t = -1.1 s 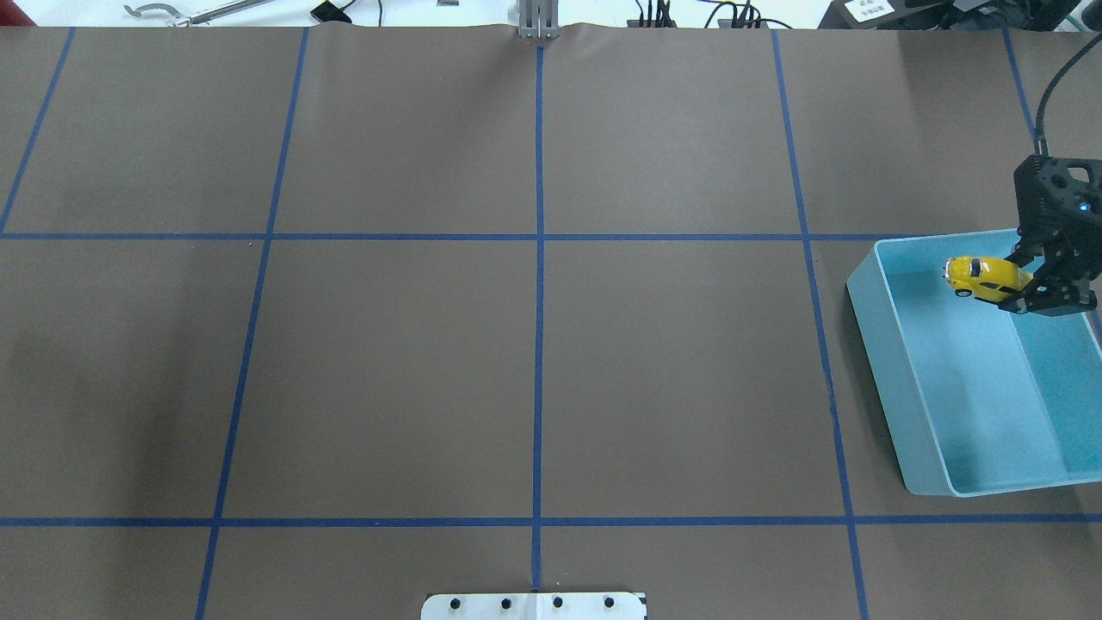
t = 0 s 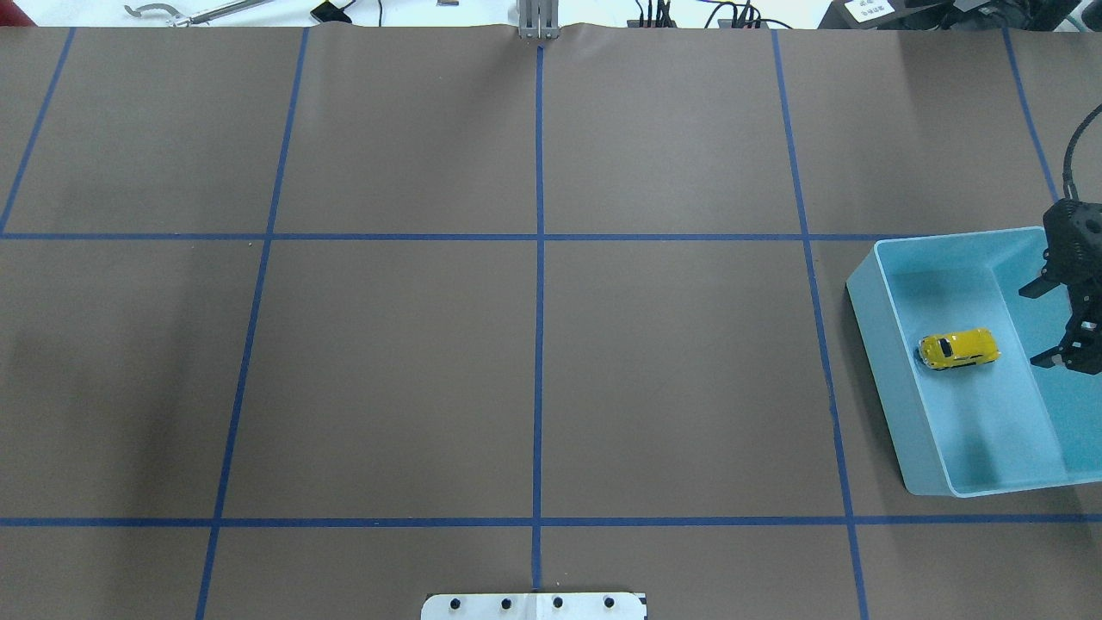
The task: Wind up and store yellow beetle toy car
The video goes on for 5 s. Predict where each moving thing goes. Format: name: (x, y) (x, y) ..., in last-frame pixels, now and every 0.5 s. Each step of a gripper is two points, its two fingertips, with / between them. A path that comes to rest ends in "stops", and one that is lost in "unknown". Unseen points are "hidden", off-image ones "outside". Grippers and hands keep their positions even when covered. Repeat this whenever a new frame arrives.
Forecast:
yellow beetle toy car: (957, 350) (969, 347) (980, 345) stops
robot's right gripper: (1033, 361)/(1022, 300) (1062, 342)/(1056, 280) outside outside outside outside outside outside outside outside outside

